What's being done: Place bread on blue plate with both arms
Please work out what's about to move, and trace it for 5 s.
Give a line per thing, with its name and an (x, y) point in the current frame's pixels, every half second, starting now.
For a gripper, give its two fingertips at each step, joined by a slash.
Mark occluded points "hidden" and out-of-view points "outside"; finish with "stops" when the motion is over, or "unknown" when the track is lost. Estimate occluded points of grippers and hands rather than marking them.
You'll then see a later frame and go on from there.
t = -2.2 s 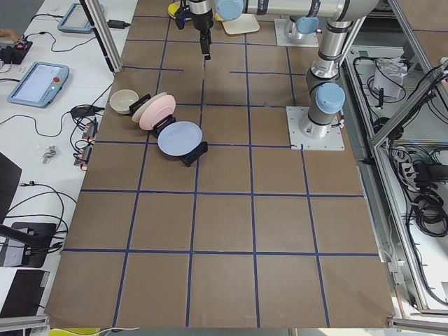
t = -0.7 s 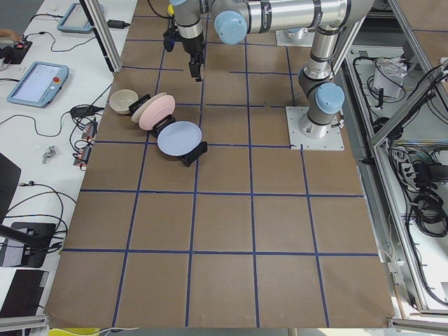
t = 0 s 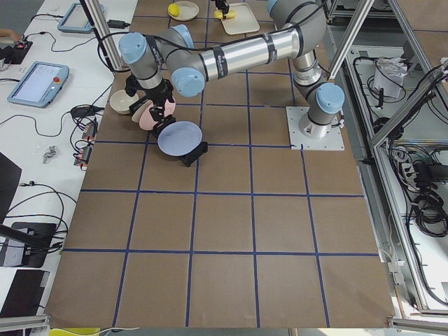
blue plate: (180, 139) (180, 139) (180, 139) (180, 138) (180, 138) hidden (209, 97) (206, 76) (204, 59) (203, 62) (202, 69)
yellow bread: (225, 15) hidden hidden hidden (230, 1) (230, 1) hidden hidden hidden hidden hidden
left gripper: (159, 121)/(156, 117) (162, 136)/(160, 132) (165, 151)/(164, 148) (166, 160)/(166, 156) (166, 158)/(165, 155) (174, 150)/(173, 147) (195, 117)/(193, 114) (199, 90)/(198, 87) (202, 69)/(201, 66) (201, 71)/(200, 69) (202, 74)/(201, 70)

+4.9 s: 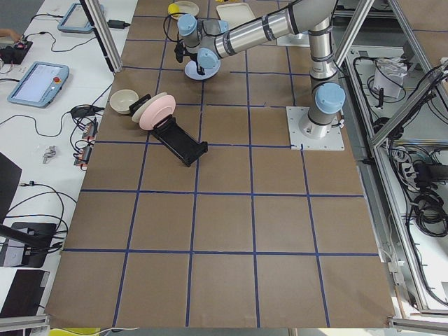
left gripper: (202, 75)/(200, 71) (205, 70)/(203, 66) (206, 67)/(205, 62) (202, 66)/(201, 62) stops
right gripper: outside outside outside outside (195, 70)/(195, 63) (196, 59)/(196, 52) (197, 46)/(197, 41) stops

